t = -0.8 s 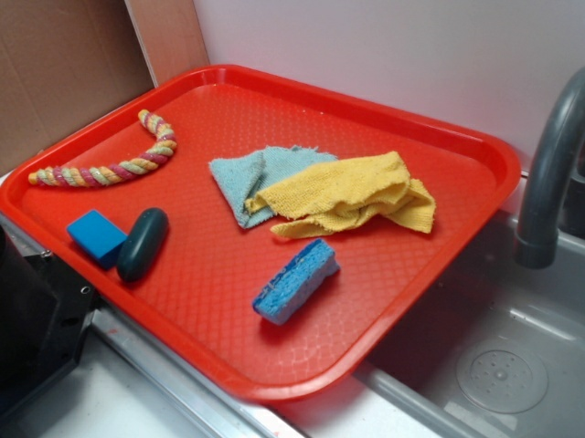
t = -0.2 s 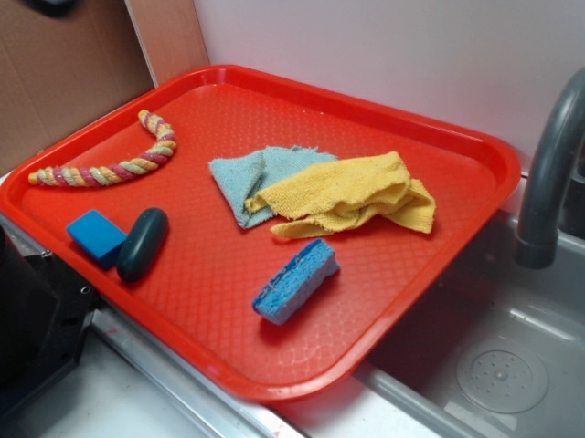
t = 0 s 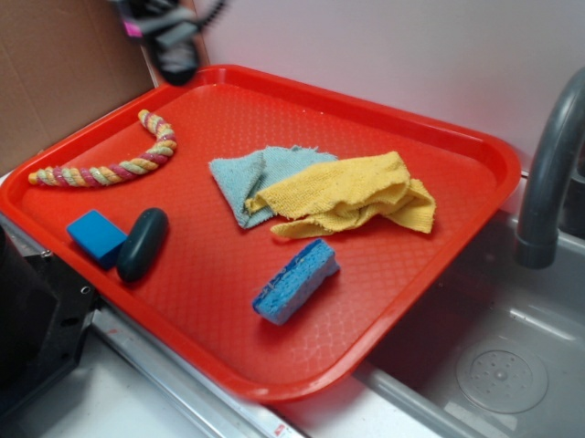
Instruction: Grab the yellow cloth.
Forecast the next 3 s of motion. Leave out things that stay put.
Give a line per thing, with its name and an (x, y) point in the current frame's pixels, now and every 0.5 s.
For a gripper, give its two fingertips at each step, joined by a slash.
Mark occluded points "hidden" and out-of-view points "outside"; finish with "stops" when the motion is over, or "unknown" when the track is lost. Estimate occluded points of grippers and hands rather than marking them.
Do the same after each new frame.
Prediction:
yellow cloth: (346, 195) (346, 195) (346, 195) (346, 195) (321, 211) (294, 185) (269, 130)
light blue cloth: (271, 181) (271, 181) (271, 181) (271, 181) (264, 184) (255, 187) (247, 191)
blue sponge: (295, 282) (295, 282) (295, 282) (295, 282) (279, 286) (264, 297) (252, 312)
robot's right gripper: (173, 48)/(202, 75) (286, 84)/(297, 125) (306, 93)/(318, 137) (370, 162)/(376, 213) (330, 225)/(338, 260) (276, 251)/(281, 269) (269, 91)/(277, 103)

